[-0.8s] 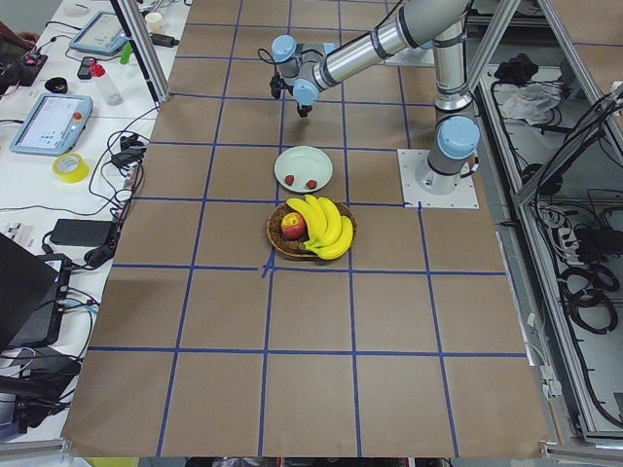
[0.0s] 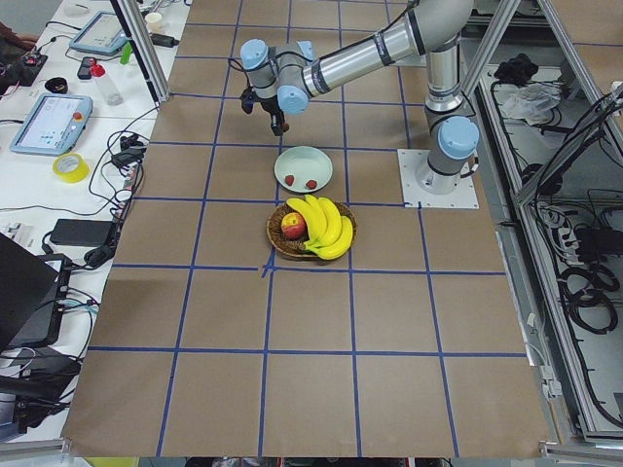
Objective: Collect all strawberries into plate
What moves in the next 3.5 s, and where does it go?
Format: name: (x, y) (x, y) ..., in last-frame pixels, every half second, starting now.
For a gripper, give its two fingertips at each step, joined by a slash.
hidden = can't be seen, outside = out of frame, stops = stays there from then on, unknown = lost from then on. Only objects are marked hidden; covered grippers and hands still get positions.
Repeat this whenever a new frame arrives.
red strawberry: (283, 129) (289, 148) (293, 162) (292, 163) stops
robot's left gripper: (283, 135)/(284, 128) (290, 161)/(292, 153) (295, 167)/(297, 160) (293, 166)/(297, 150) (282, 144)/(286, 125) (276, 104)/(278, 85) (286, 88)/(285, 69) (293, 80)/(291, 60)

